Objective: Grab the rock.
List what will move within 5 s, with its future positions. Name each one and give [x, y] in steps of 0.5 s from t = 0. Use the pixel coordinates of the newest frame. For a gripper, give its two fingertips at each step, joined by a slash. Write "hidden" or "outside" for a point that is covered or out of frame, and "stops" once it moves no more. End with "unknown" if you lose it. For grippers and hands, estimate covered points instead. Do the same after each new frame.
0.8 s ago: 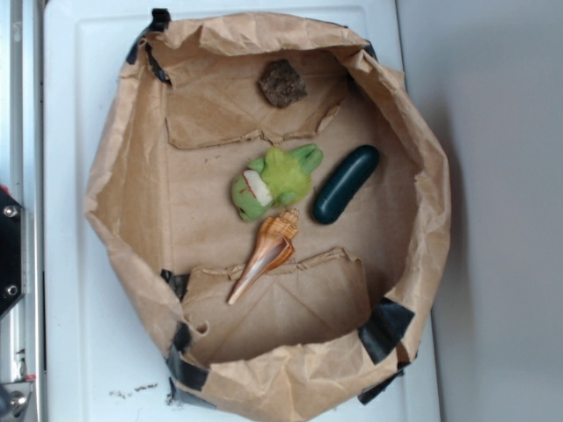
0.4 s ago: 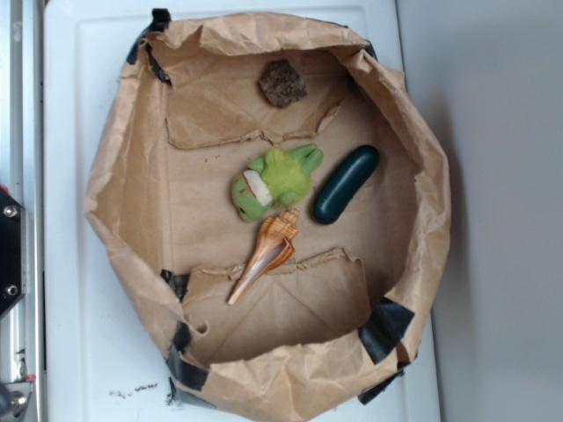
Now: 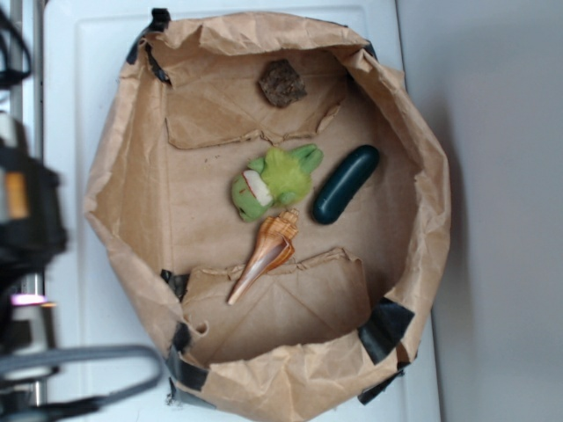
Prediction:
dark green toy cucumber: [346, 185] hidden hidden hidden hidden [346, 185] [346, 185] [340, 180] [329, 172] [325, 168] [324, 185]
black robot gripper: outside [268, 151]/[304, 242] [275, 151]/[316, 241] [287, 156]/[339, 222] [275, 149]/[334, 199] [261, 140]/[325, 182] [271, 130]/[333, 171] [262, 109]/[322, 146] [241, 87]/[303, 120] [245, 78]/[308, 104] [248, 91]/[310, 118]

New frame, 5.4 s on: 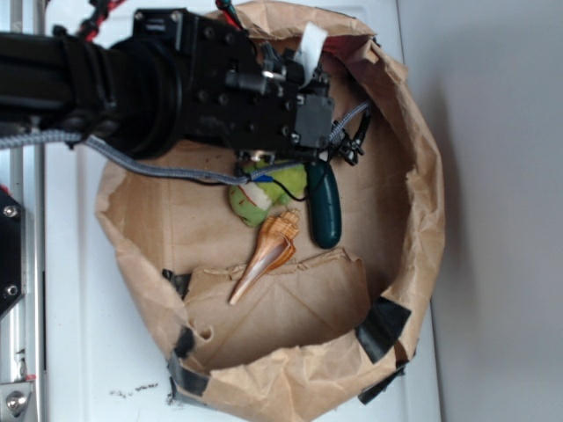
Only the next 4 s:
black robot gripper: [246, 104]/[308, 134] [250, 110]/[309, 144] [247, 110]/[308, 142] [250, 108]/[313, 136] [276, 97]/[336, 125] [286, 98]/[339, 124] [295, 98]/[343, 123] [264, 102]/[309, 130] [224, 104]/[264, 142]

